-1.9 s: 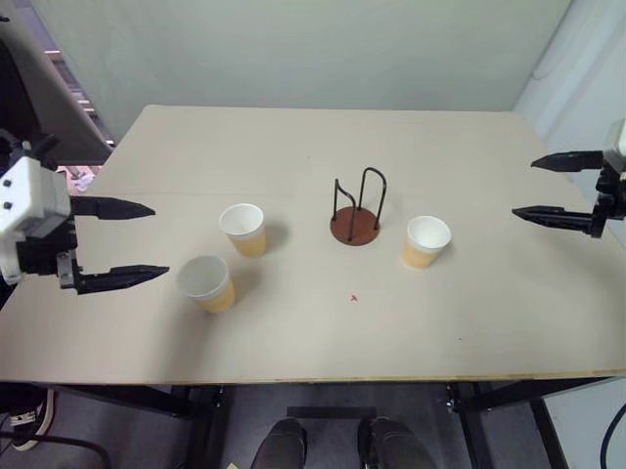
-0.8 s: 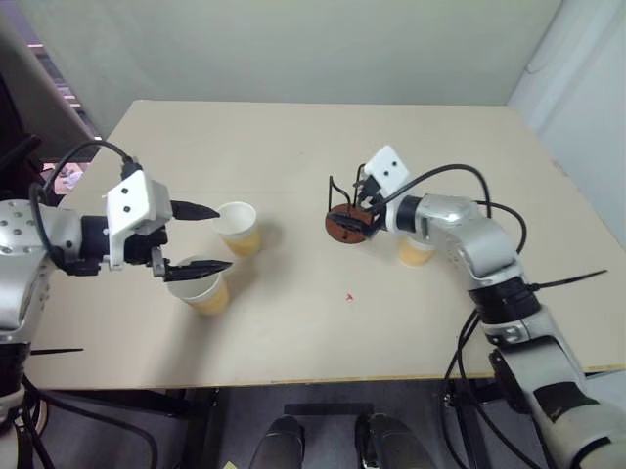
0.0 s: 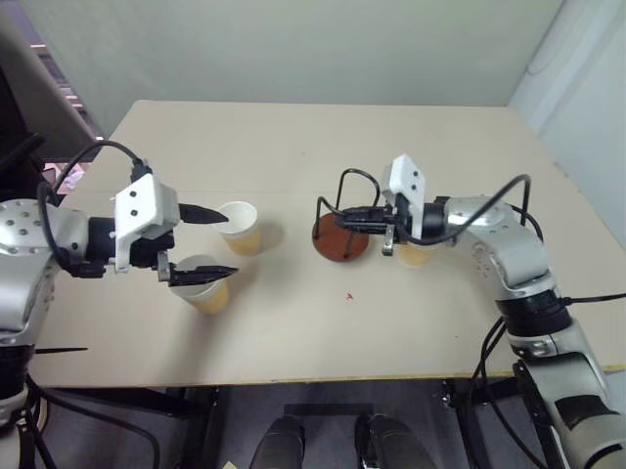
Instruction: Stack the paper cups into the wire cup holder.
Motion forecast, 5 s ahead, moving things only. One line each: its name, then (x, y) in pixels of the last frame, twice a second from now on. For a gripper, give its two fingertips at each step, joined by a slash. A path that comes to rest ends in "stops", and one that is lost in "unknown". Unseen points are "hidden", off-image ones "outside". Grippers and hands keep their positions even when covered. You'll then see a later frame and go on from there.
wire cup holder with wooden base: (344, 219) (345, 273) (359, 285) stops
yellow and white paper cup: (421, 239) (421, 239) (421, 239) (421, 239) (421, 239) (416, 186) (375, 230) (360, 274) (359, 281) stops
yellow and white paper cup: (202, 284) (202, 284) (202, 284) (202, 284) (202, 284) (202, 284) (202, 284) (202, 284) (204, 283) (215, 276) (284, 226)
left gripper: (229, 220)/(239, 270) (262, 248)/(258, 302) (268, 254)/(264, 307) (272, 234)/(278, 282) (273, 242)/(280, 291) (268, 239)/(274, 288) (269, 240)/(273, 290) (219, 237)/(217, 293) (188, 269)/(179, 320) (207, 276)/(205, 296) (271, 232)/(274, 243)
right gripper: (339, 212)/(335, 222) (350, 280)/(350, 291) (359, 255)/(371, 297) (427, 214)/(424, 253) (415, 239)/(413, 248) (433, 184)/(425, 198) (387, 222)/(384, 243) (398, 206)/(400, 256) (420, 196)/(418, 250) (423, 191)/(419, 246) (445, 189)/(437, 245)

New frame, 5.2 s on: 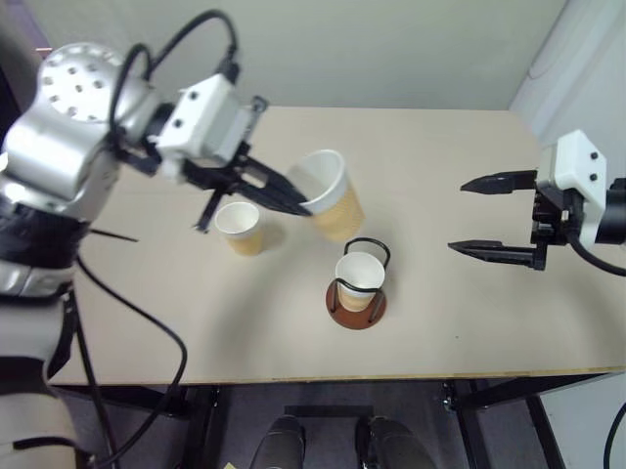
yellow and white paper cup: (327, 195) (364, 221) (370, 251) (372, 276) (367, 278) stops
yellow and white paper cup: (241, 230) (241, 230) (241, 230) (241, 230) (241, 230) (240, 231) (232, 232) (228, 232) (231, 234) (233, 235) (269, 214)
left gripper: (308, 201)/(312, 214) (349, 226)/(347, 238) (360, 253)/(350, 264) (328, 240)/(313, 262) (264, 218)/(259, 242) (259, 222)/(255, 246) (242, 217)/(239, 240) (234, 219)/(232, 242) (235, 227)/(234, 249) (236, 236)/(236, 256) (264, 219)/(268, 232)
right gripper: (460, 189)/(448, 245) (467, 200)/(451, 259) (476, 205)/(458, 270) (464, 205)/(450, 271) (444, 199)/(436, 266) (442, 202)/(433, 267) (445, 204)/(435, 267) (445, 202)/(436, 265) (442, 200)/(435, 262) (439, 199)/(434, 260) (444, 193)/(439, 258)

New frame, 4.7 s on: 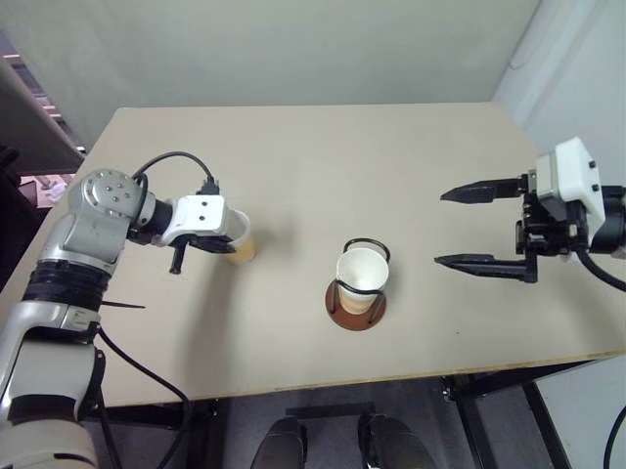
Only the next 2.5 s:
yellow and white paper cup: (232, 235) (294, 199) (348, 215) (367, 257) (366, 272) (366, 272)
left gripper: (234, 241)/(236, 251) (283, 204)/(290, 219) (334, 221)/(338, 236) (366, 246)/(352, 267) (309, 236)/(295, 271) (240, 250)/(235, 289)
right gripper: (440, 197)/(434, 259) (447, 190)/(443, 258) (456, 189)/(444, 260) (463, 194)/(443, 265) (470, 218)/(453, 276) (486, 232)/(472, 276)

